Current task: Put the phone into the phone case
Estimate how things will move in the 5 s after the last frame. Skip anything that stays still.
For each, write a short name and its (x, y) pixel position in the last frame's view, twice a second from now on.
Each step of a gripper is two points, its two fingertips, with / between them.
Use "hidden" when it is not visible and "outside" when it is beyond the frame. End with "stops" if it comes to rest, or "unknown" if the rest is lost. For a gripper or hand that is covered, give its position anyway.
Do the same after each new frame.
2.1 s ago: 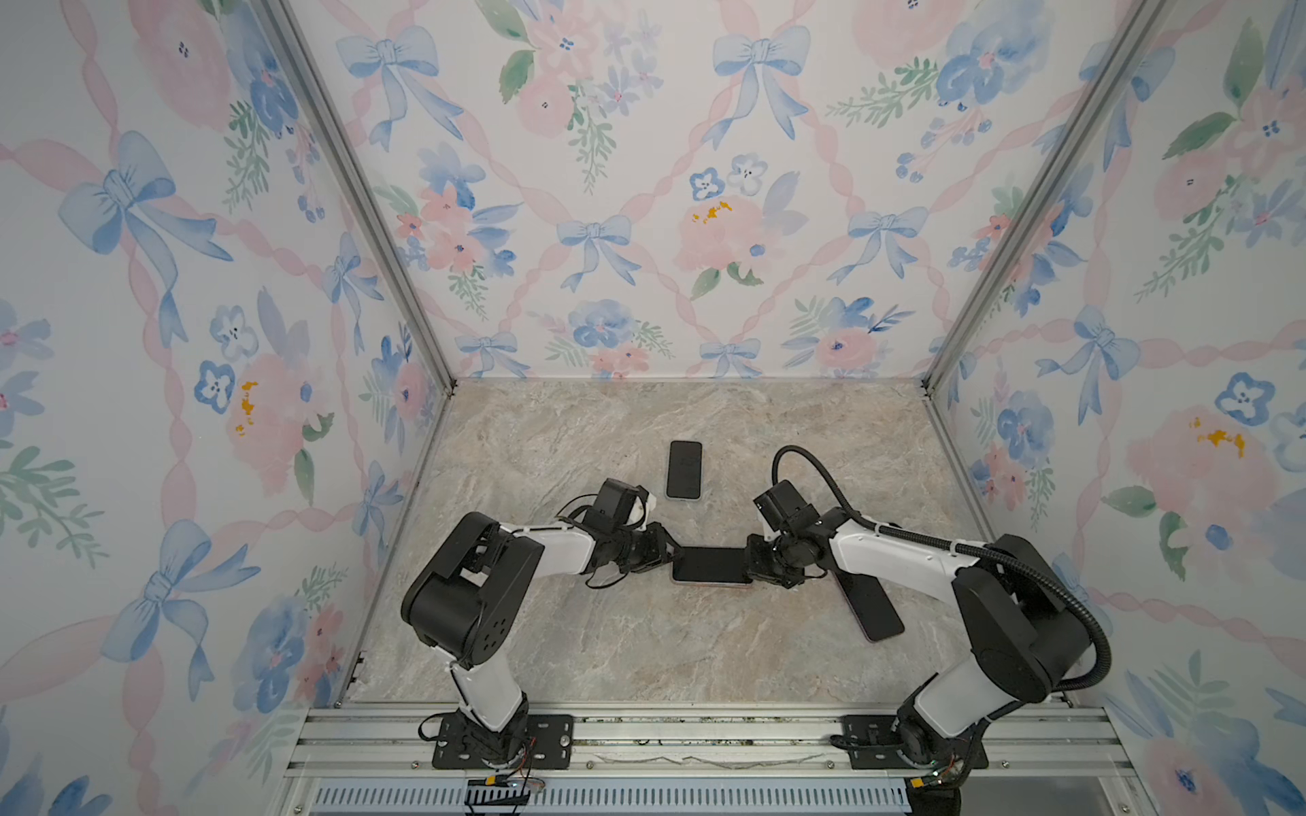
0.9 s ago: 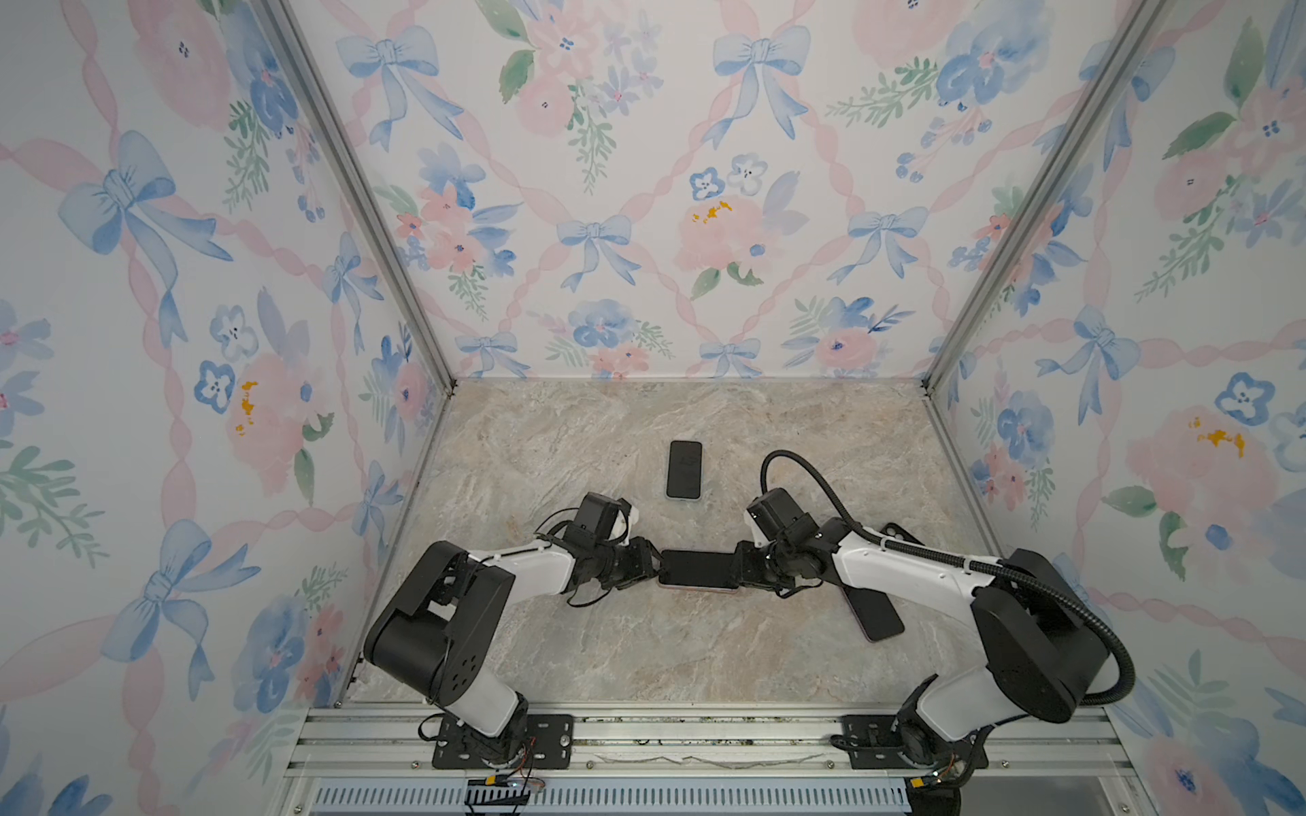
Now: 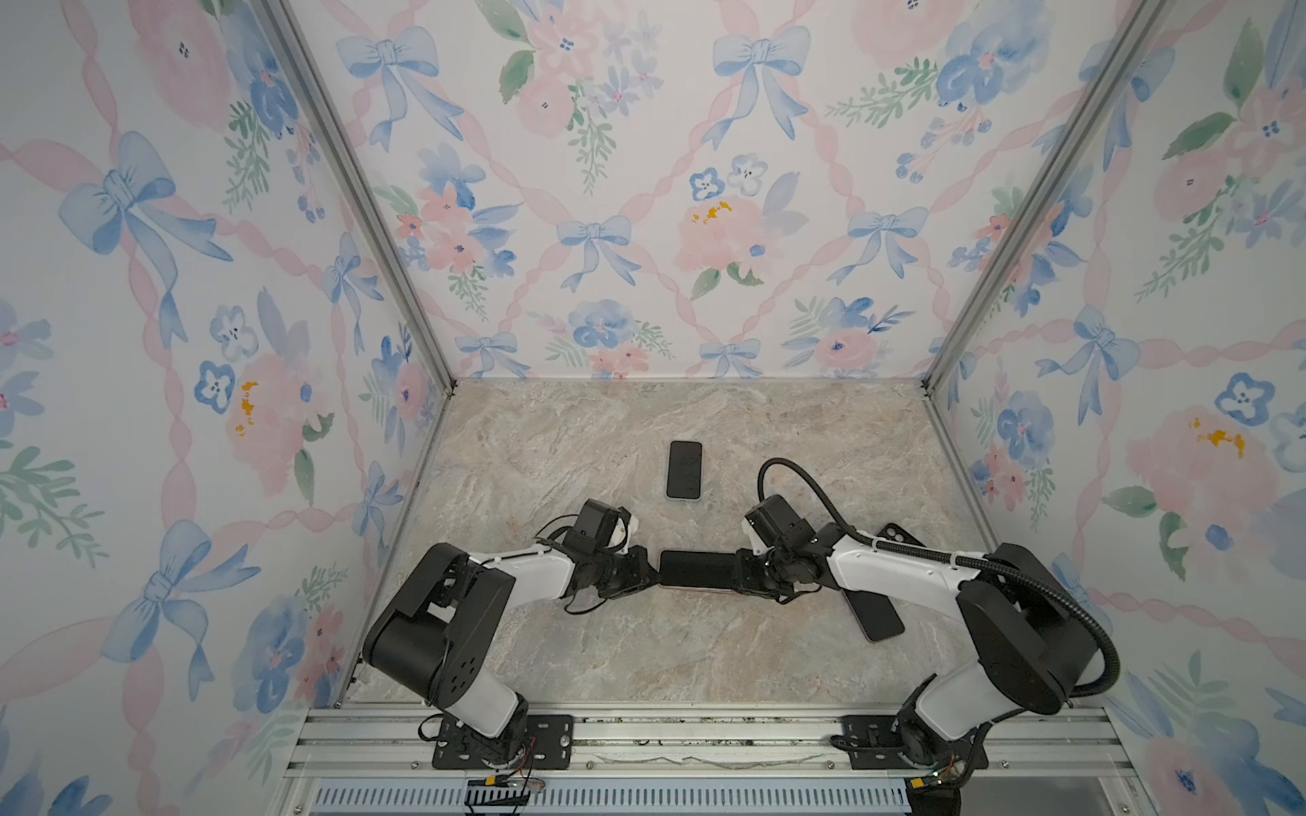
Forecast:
robot's left gripper: (656, 582)/(659, 581) (655, 559)/(664, 556) (659, 553)/(661, 552) (658, 555)/(663, 554) (651, 563)/(655, 563) (653, 562)/(657, 562) (653, 562)/(657, 561) (653, 561)/(658, 561) (636, 574)/(655, 571) (648, 613)/(672, 610) (673, 599)/(686, 598)
robot's right gripper: (726, 585)/(739, 587) (725, 585)/(738, 588) (723, 584)/(737, 587) (722, 585)/(734, 588) (717, 587)/(726, 589) (716, 590)/(724, 591) (717, 591)/(725, 592) (718, 591)/(726, 592) (705, 572)/(722, 568) (698, 553)/(720, 549) (696, 563)/(715, 559)

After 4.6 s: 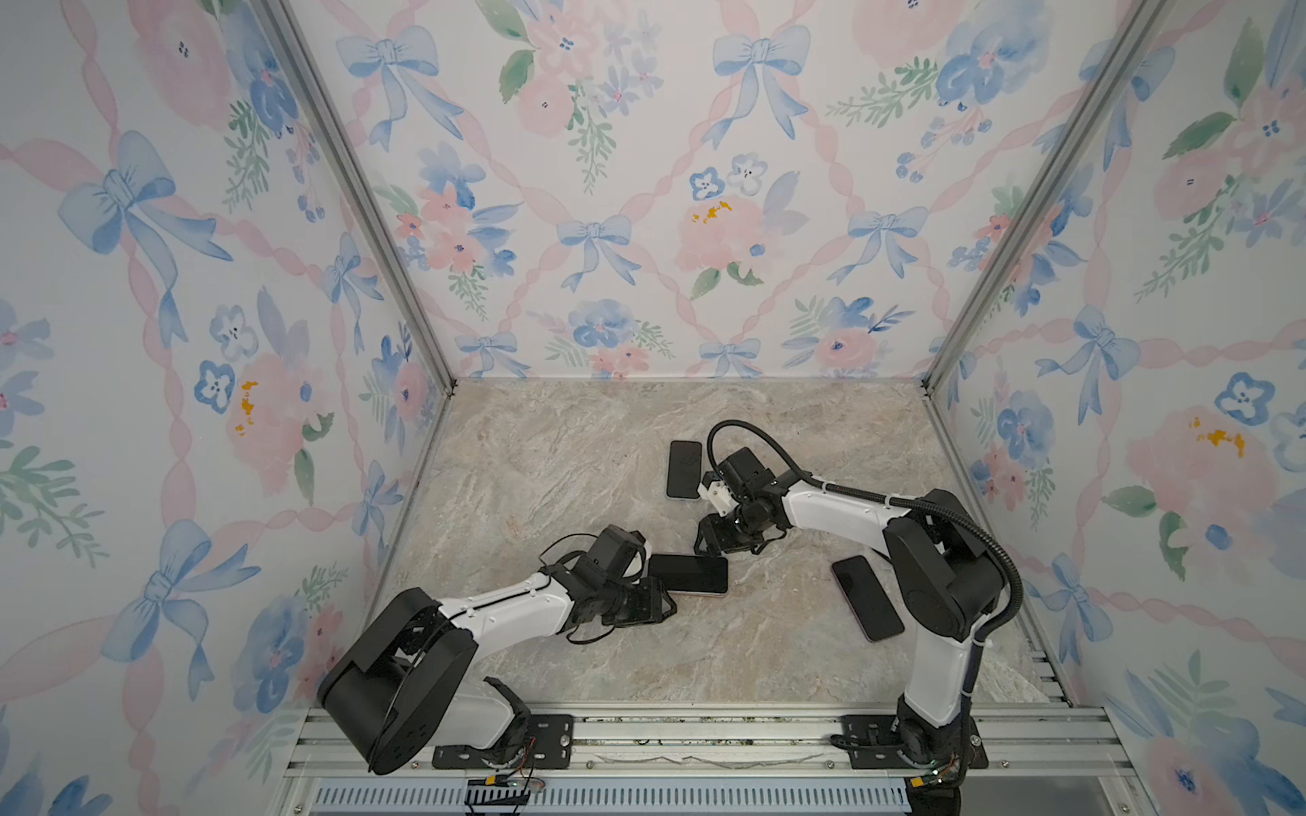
robot's left gripper: (653, 613)/(675, 611) (675, 596)/(686, 595) (687, 574)/(696, 572) (680, 582)/(690, 579) (685, 600)/(698, 594) (684, 606)/(694, 602) (690, 602)/(695, 600) (692, 600)/(693, 600) (686, 598)/(692, 597) (683, 583)/(692, 581) (686, 590)/(698, 586)
robot's right gripper: (695, 551)/(716, 547) (700, 568)/(718, 565) (712, 589)/(729, 588) (714, 578)/(742, 582) (715, 588)/(742, 593) (712, 590)/(735, 595) (711, 594)/(734, 597) (707, 598)/(730, 601) (709, 598)/(732, 600) stops

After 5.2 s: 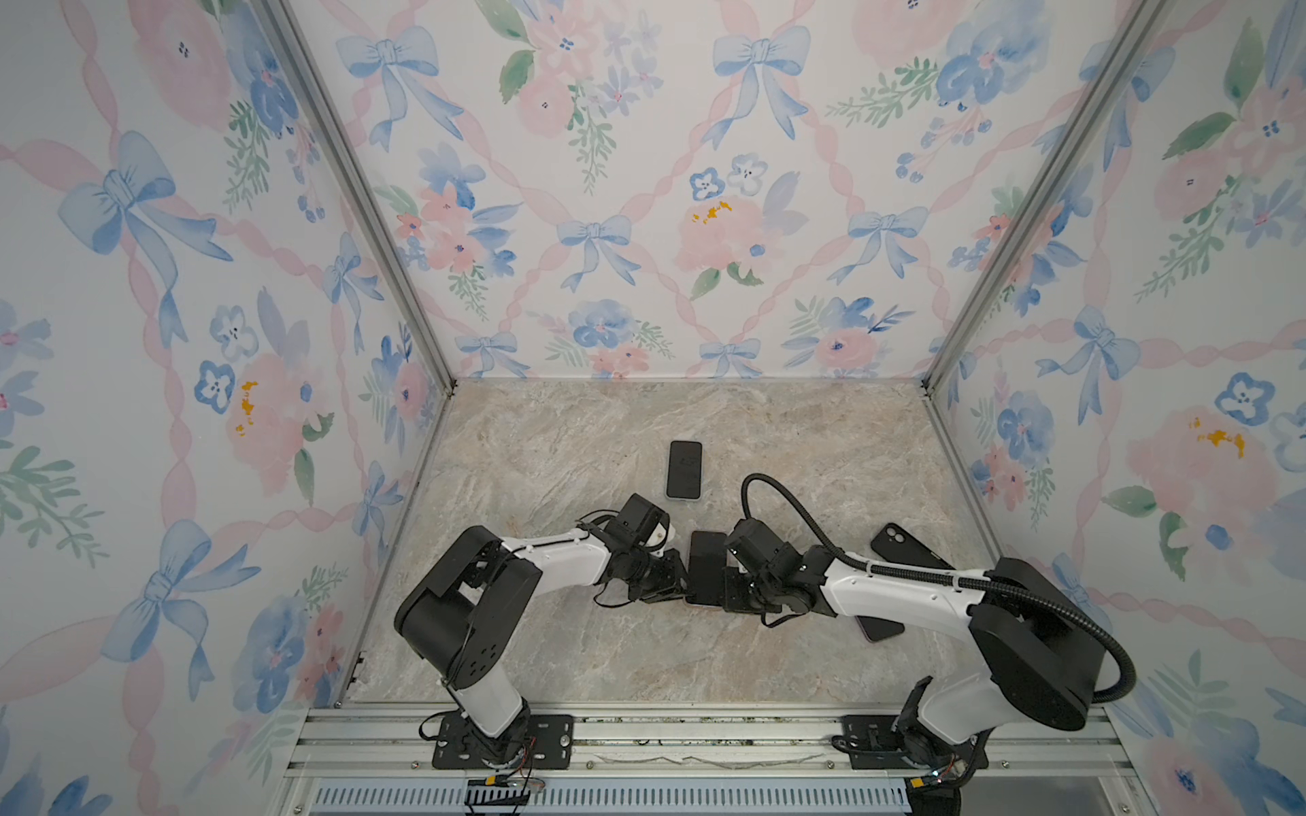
robot's left gripper: (683, 595)/(695, 592) (685, 598)/(697, 593) (686, 597)/(696, 592) (691, 598)/(702, 593) (684, 606)/(698, 601) (694, 604)/(702, 601) (698, 605)/(700, 604) (687, 598)/(696, 595) (684, 546)/(698, 541) (696, 557)/(703, 554) (697, 554)/(698, 554)
robot's right gripper: (718, 596)/(726, 597) (719, 598)/(723, 599) (720, 599)/(723, 600) (707, 594)/(710, 594) (731, 576)/(743, 578) (728, 596)/(745, 598) (725, 595)/(736, 597) (730, 592)/(748, 595) (723, 550)/(743, 553) stops

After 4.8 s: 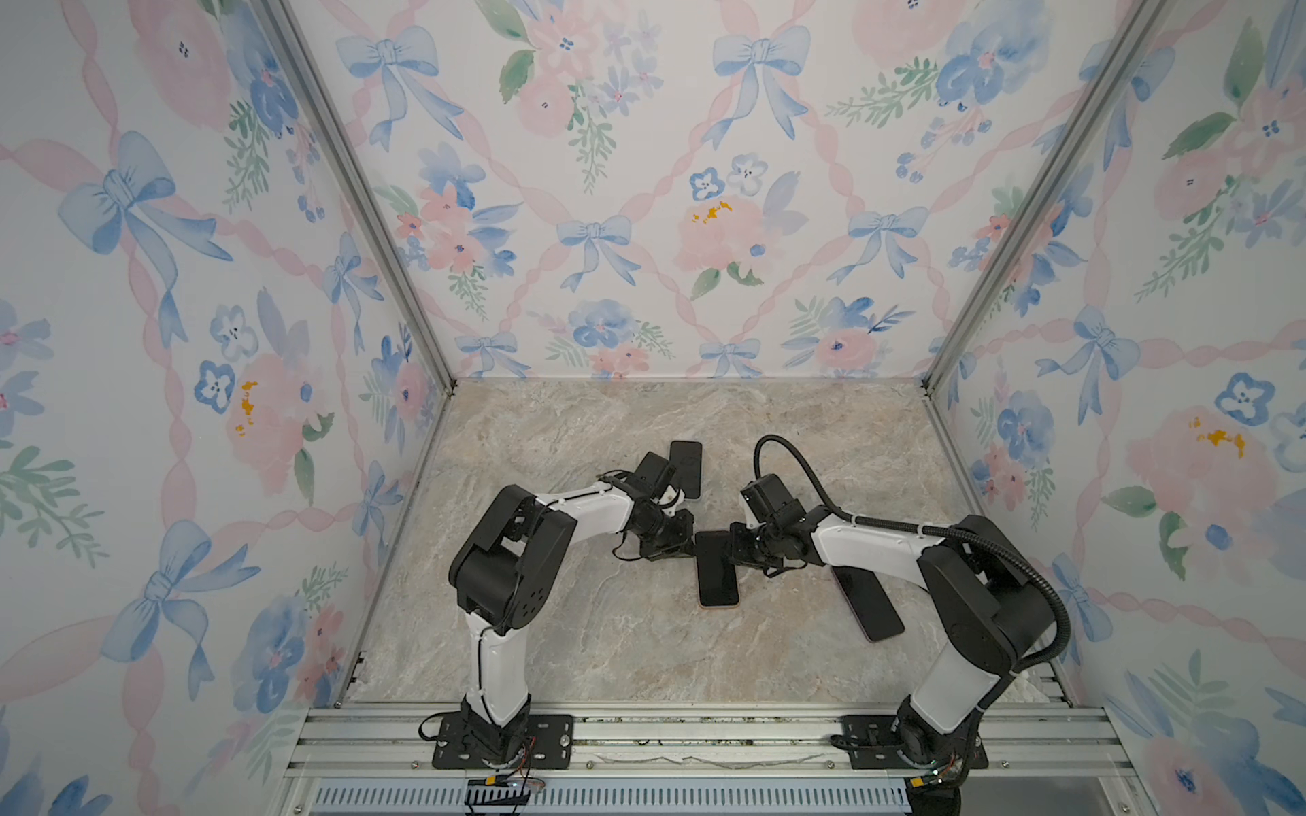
black phone: (716, 567) (718, 570) (720, 572) (722, 571) (725, 568) (737, 524) (736, 489) (732, 473) stops
pink phone case: (716, 569) (718, 572) (720, 574) (722, 573) (725, 570) (737, 526) (736, 491) (732, 475) stops
robot's left gripper: (697, 554)/(698, 554) (685, 554)/(695, 552) (633, 548)/(668, 543) (622, 552)/(666, 545) (621, 553)/(665, 546) (628, 533)/(671, 525) (645, 502)/(686, 494) (649, 506)/(690, 497) (649, 506)/(689, 497) (657, 512)/(699, 504) (675, 547)/(719, 545)
robot's right gripper: (720, 554)/(732, 556) (711, 550)/(739, 552) (698, 568)/(743, 566) (695, 579)/(741, 575) (700, 575)/(737, 574) (723, 526)/(760, 529) (719, 471)/(753, 474) (716, 472)/(748, 476) (712, 470)/(748, 475) (734, 474)/(777, 478) (835, 563)/(889, 576)

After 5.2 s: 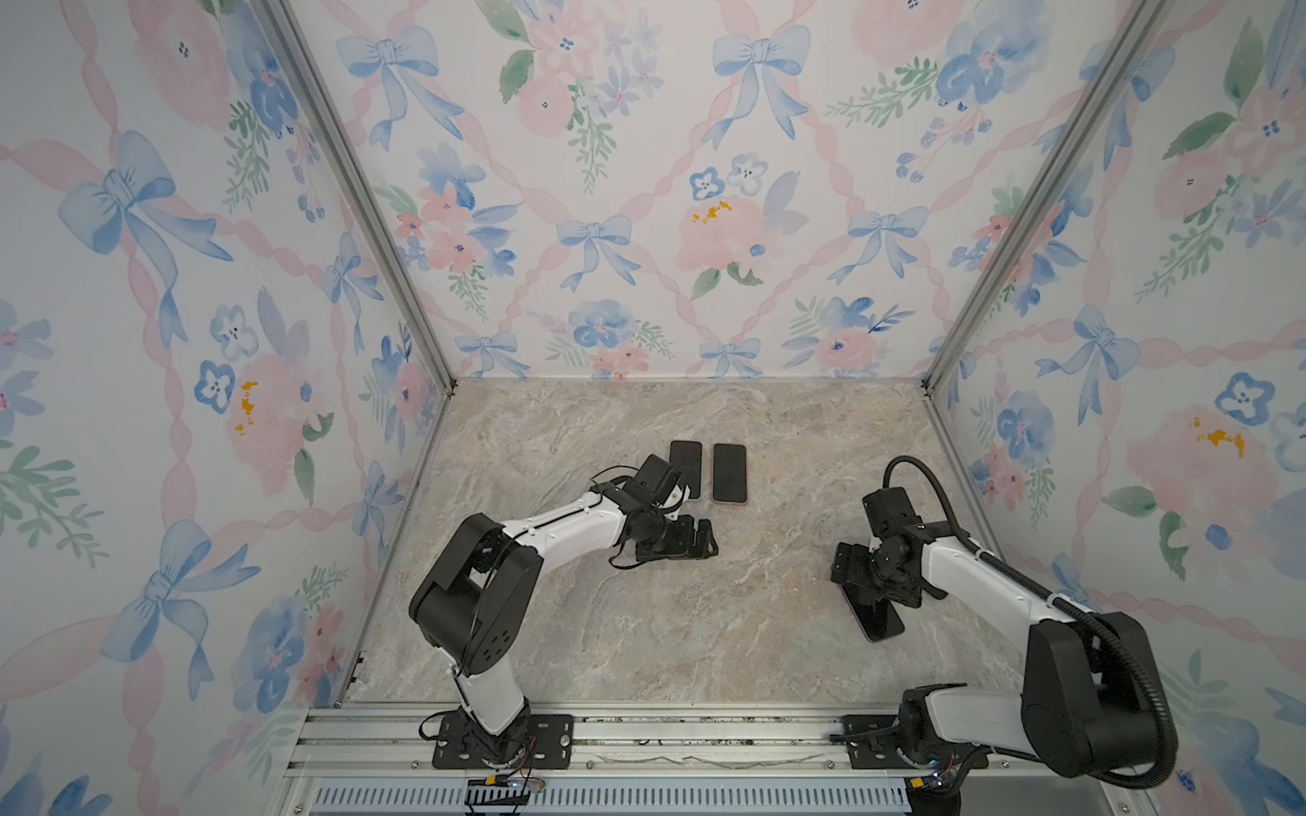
large black phone: (867, 598) (870, 599) (863, 601) (844, 605) (809, 615) (766, 624) stops
black phone case: (914, 559) (914, 559) (914, 559) (914, 559) (914, 559) (914, 559) (914, 559) (914, 559) (912, 557) (875, 577) (814, 573)
robot's right gripper: (837, 575)/(888, 592) (837, 573)/(886, 593) (838, 572)/(886, 595) (816, 586)/(868, 600) (779, 610)/(826, 613) (738, 623)/(782, 622) (786, 569)/(838, 576) (885, 530)/(928, 558) (867, 535)/(905, 563) (815, 553)/(855, 576) (757, 543)/(799, 557)

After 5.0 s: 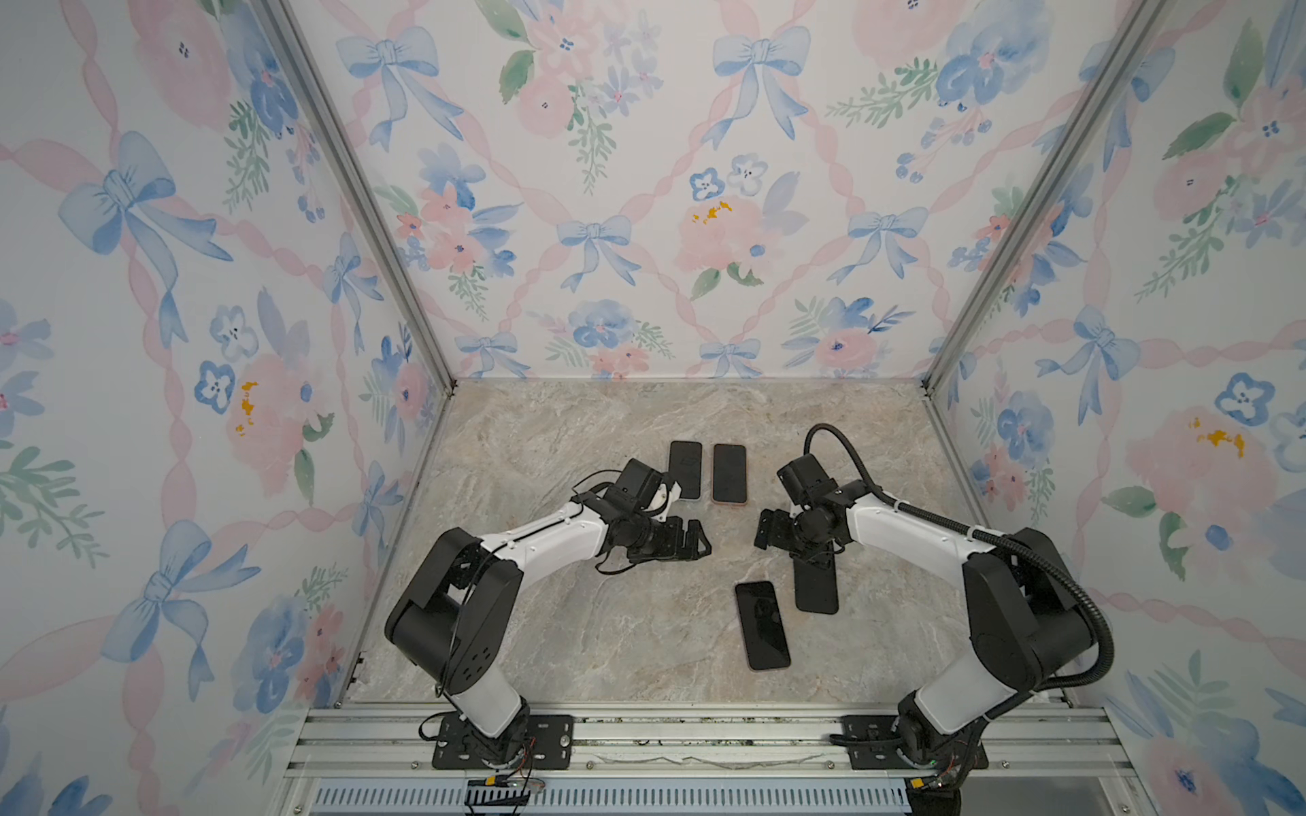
black phone case: (814, 573) (814, 573) (812, 571) (810, 565) (766, 543) (719, 556) (700, 562) stops
robot's left gripper: (668, 553)/(709, 550) (667, 558)/(709, 555) (677, 561)/(716, 557) (696, 568)/(730, 559) (662, 571)/(695, 558) (652, 579)/(685, 564) (661, 587)/(696, 575) (670, 607)/(706, 598) (669, 615)/(705, 605) (673, 613)/(708, 604) (678, 607)/(712, 597)
robot's right gripper: (757, 543)/(799, 557) (828, 556)/(851, 562) (828, 564)/(833, 565) (829, 561)/(830, 561) (771, 536)/(771, 536) (718, 550)/(719, 550) (709, 551)/(724, 550) (732, 602)/(778, 595) (737, 637)/(789, 631) (740, 636)/(780, 633) (740, 631)/(777, 627)

